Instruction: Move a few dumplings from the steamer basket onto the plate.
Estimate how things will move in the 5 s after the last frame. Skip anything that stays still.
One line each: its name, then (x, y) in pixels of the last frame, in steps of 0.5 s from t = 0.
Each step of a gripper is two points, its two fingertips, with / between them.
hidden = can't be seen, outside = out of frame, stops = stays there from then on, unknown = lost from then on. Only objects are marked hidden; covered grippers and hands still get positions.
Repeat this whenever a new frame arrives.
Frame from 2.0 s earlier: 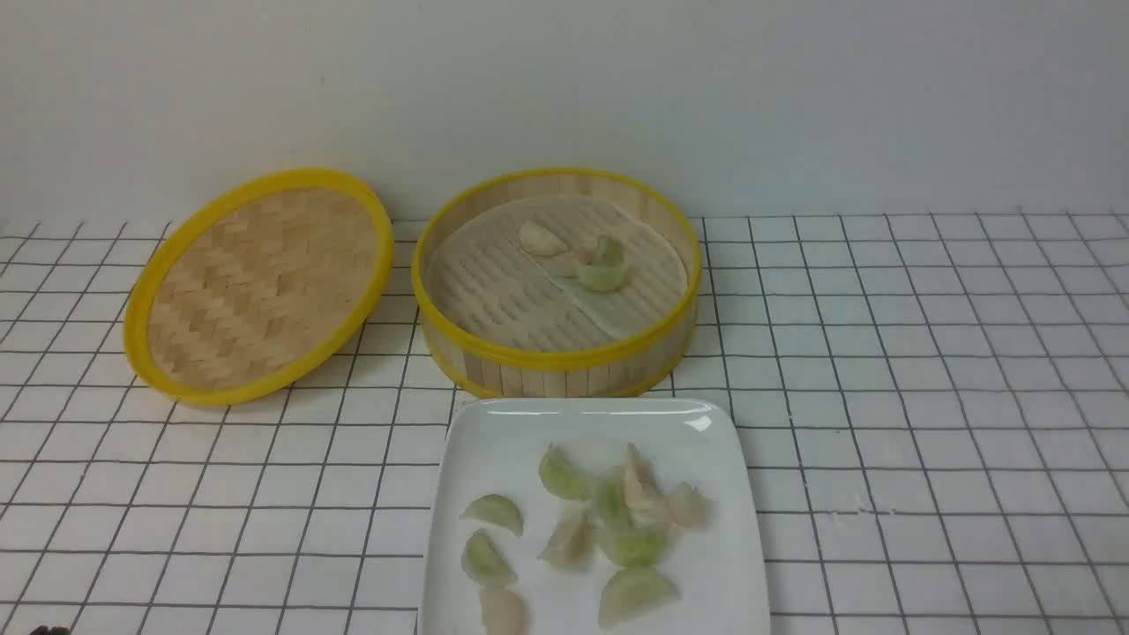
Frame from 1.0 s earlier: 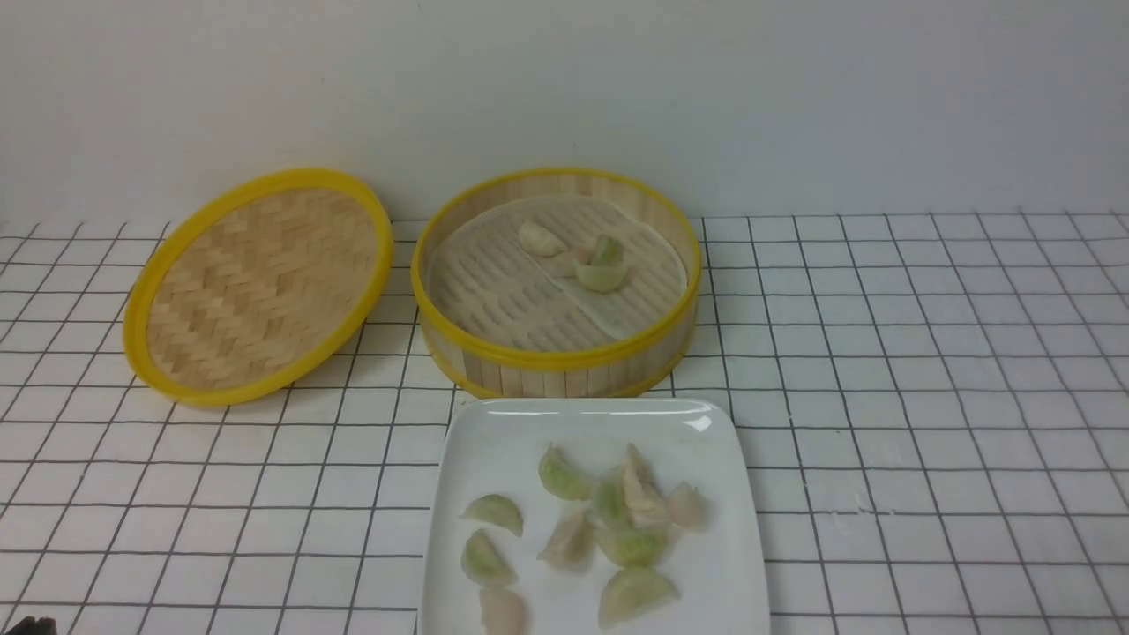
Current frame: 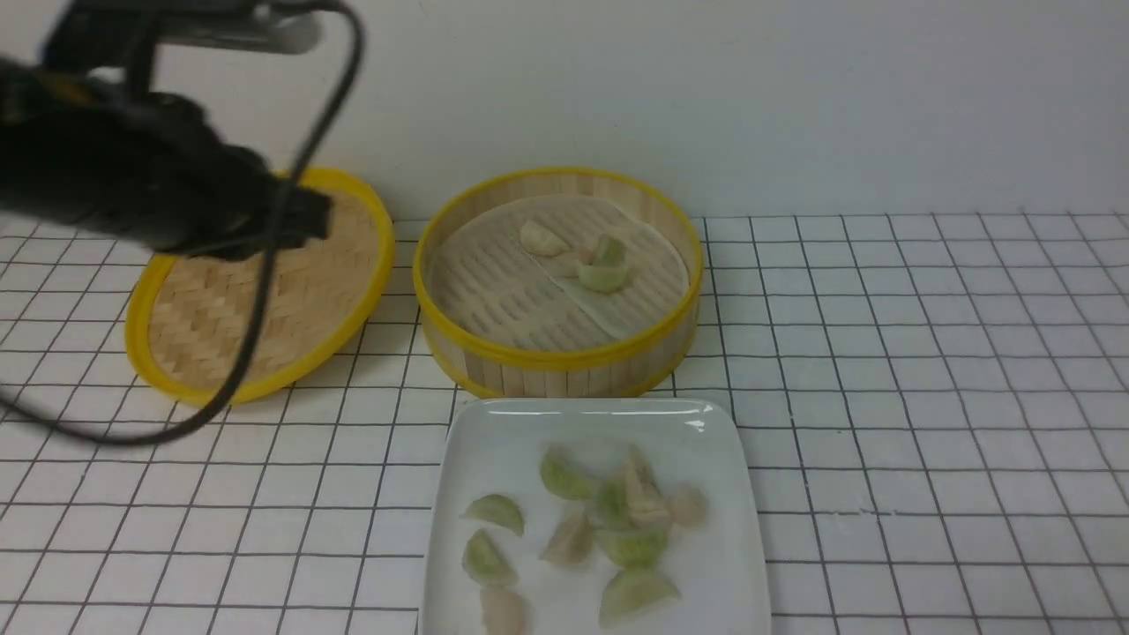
green dumpling: (602, 277) (602, 277) (602, 277) hidden hidden (550, 182) (508, 469) (492, 482) (498, 479) stops
robot's left gripper: (306, 223)/(306, 223) (534, 238)/(534, 238) (584, 215)/(584, 216) (571, 260)/(606, 283) (576, 264)/(595, 275) (535, 164)/(558, 173) (473, 440)/(495, 453) (495, 381)/(546, 408) (517, 215)/(569, 230) (531, 253)/(576, 272) (555, 255)/(582, 266)

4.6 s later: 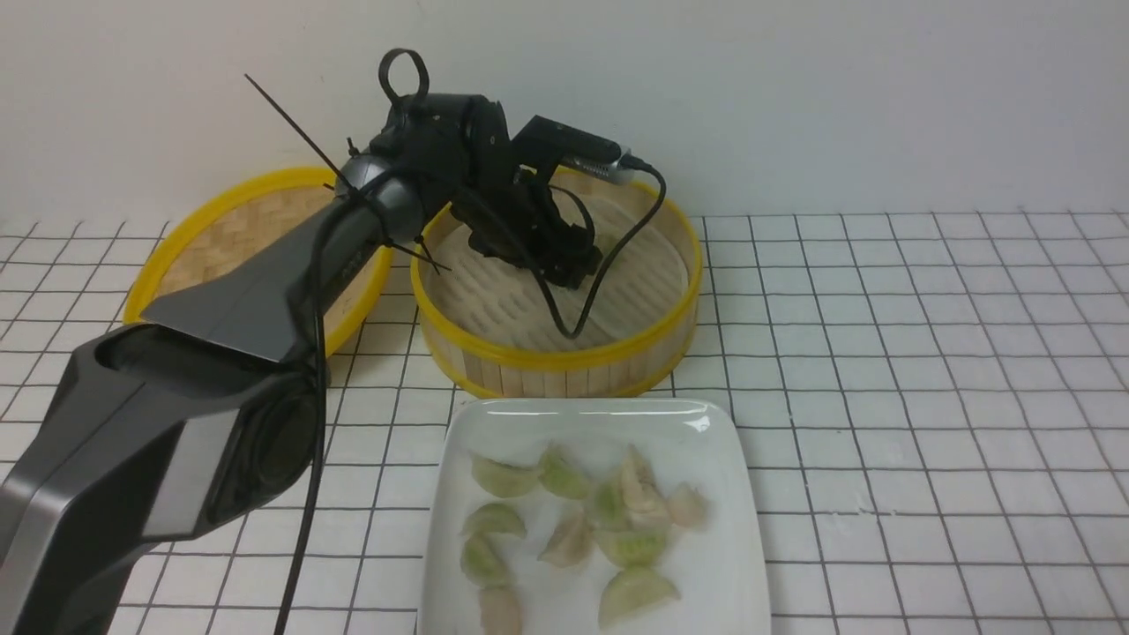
white dumpling: hidden hidden hidden (538, 227) hidden hidden (503, 152) (491, 240) (535, 492) (582, 616) (616, 626)
robot's left gripper: (534, 259)/(579, 278) (558, 256)/(576, 263) (552, 228)/(552, 228) (556, 188)/(557, 188) (525, 201)/(563, 223) (522, 222)/(553, 240) (507, 130)/(524, 139) (517, 138)/(538, 144) (554, 535)/(574, 548) (563, 535)/(610, 568) (548, 366)/(548, 366)

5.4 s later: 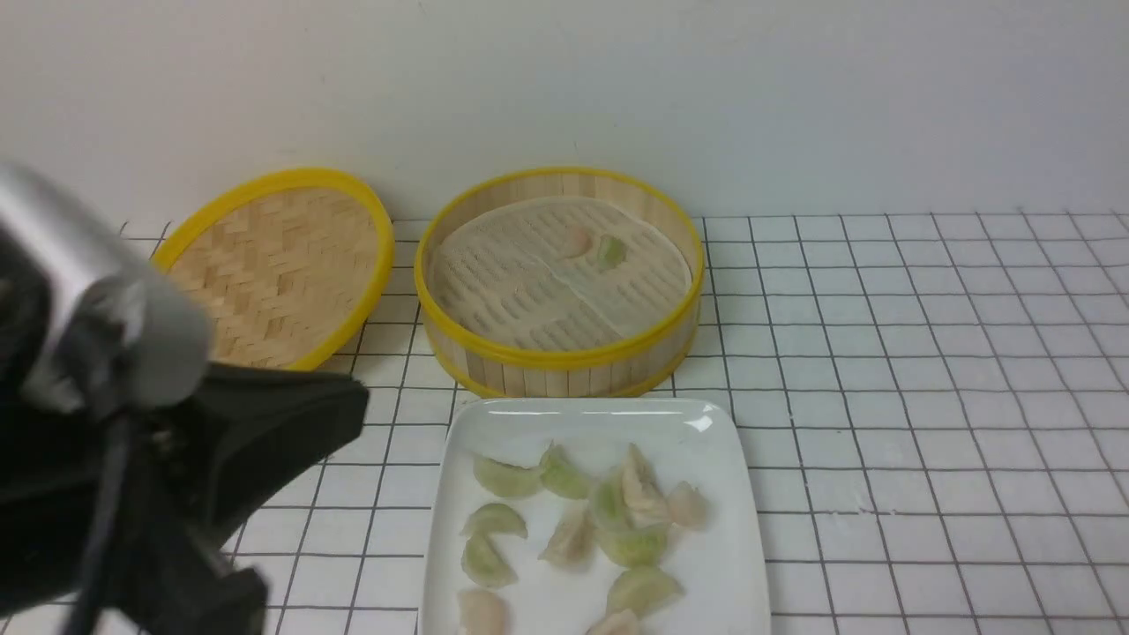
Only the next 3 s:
robot's left gripper: (367, 411)/(367, 411) (169, 471)/(169, 471) (58, 532)/(58, 532) outside stops

